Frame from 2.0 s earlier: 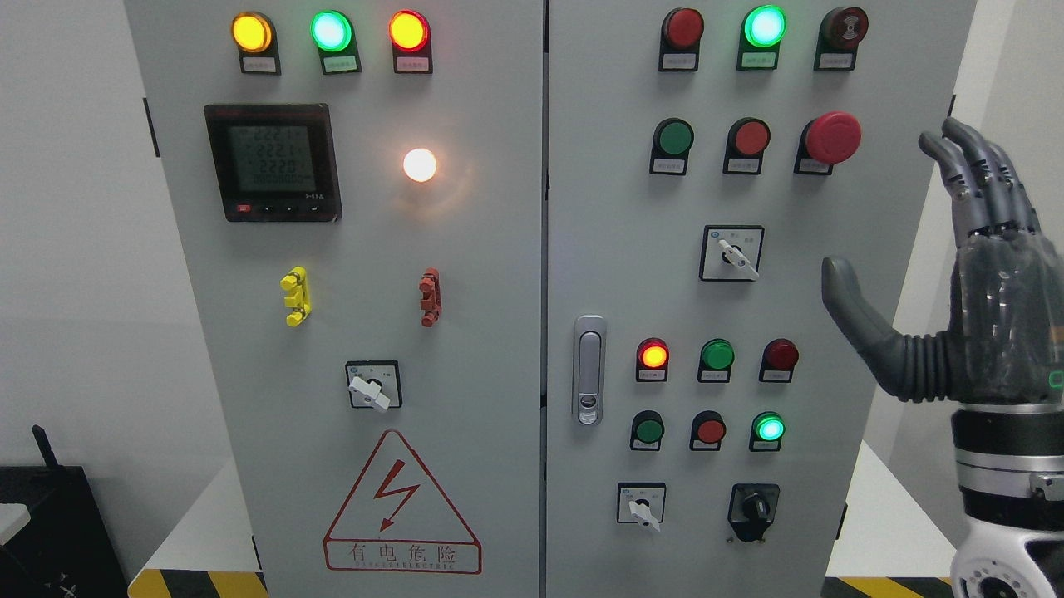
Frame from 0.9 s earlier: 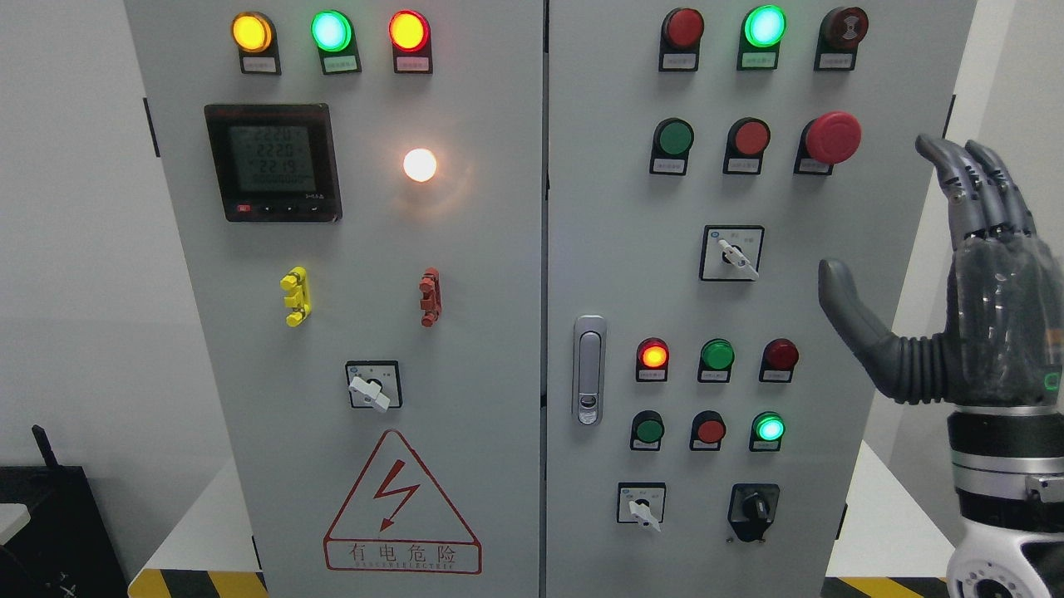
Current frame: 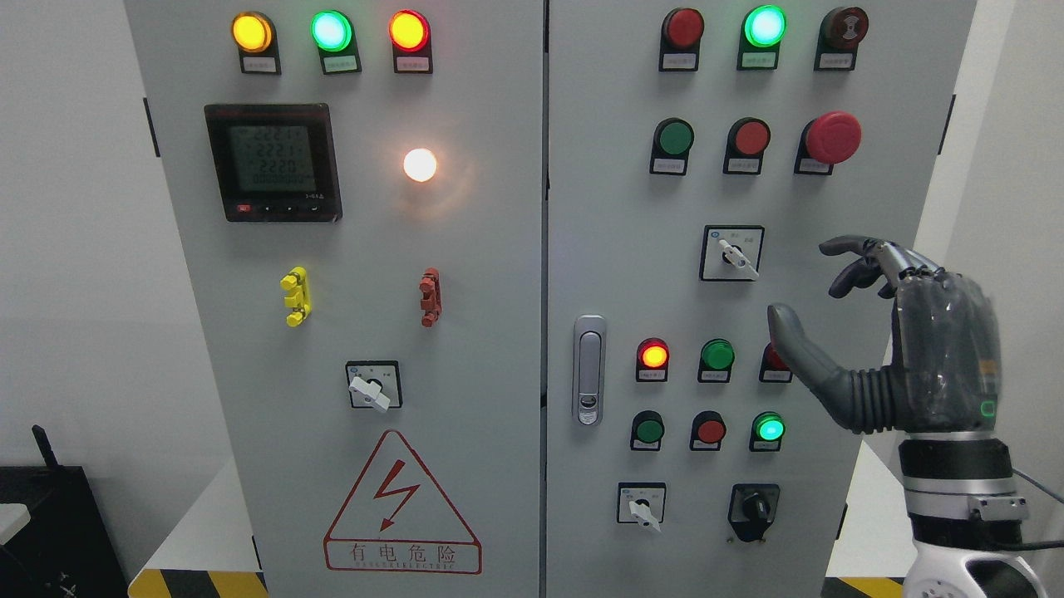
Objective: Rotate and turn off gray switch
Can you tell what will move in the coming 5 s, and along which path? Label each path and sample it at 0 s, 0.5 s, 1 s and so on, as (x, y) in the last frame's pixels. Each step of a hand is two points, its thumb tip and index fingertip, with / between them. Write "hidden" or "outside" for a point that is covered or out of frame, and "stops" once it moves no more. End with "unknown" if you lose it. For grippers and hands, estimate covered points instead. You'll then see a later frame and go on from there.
five-fingered robot hand: (778, 309)/(823, 248) (763, 292)/(808, 254) (748, 276)/(793, 260) (732, 271)/(779, 260) (716, 270)/(765, 259) (708, 267)/(758, 261) (707, 264)/(758, 261) (707, 262)/(756, 262) (709, 261)/(756, 263) stops

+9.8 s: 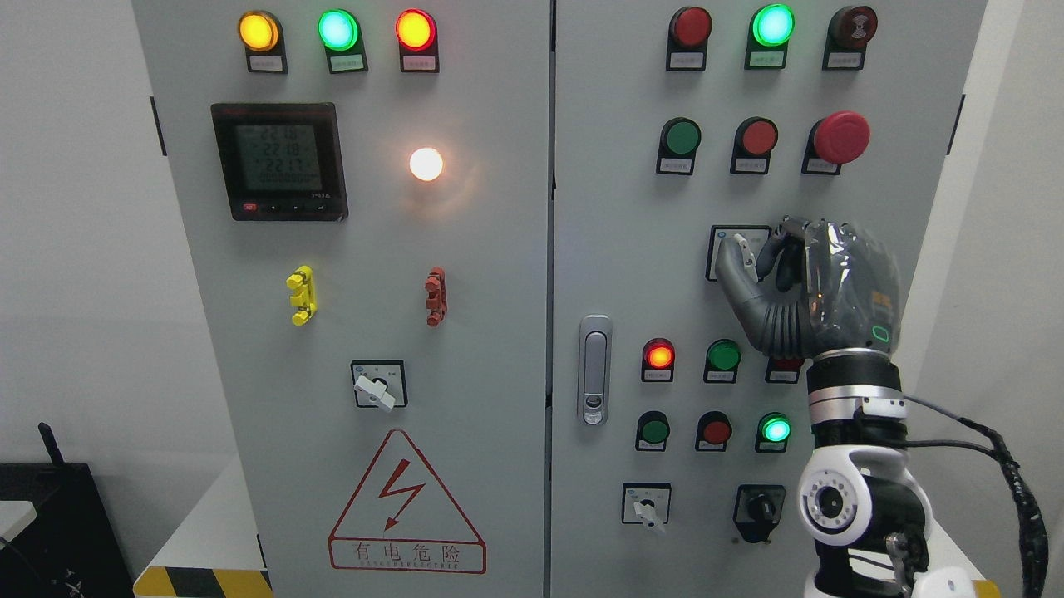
five-fingered robot hand: (730, 244)/(760, 271) (735, 241)/(760, 272) (738, 238)/(760, 272) (727, 244)/(760, 271) (718, 249)/(760, 271) (717, 252)/(758, 274) (716, 254)/(760, 271) (716, 260)/(760, 268) (699, 299)/(739, 252) (705, 329)/(767, 227) (716, 343)/(789, 230)

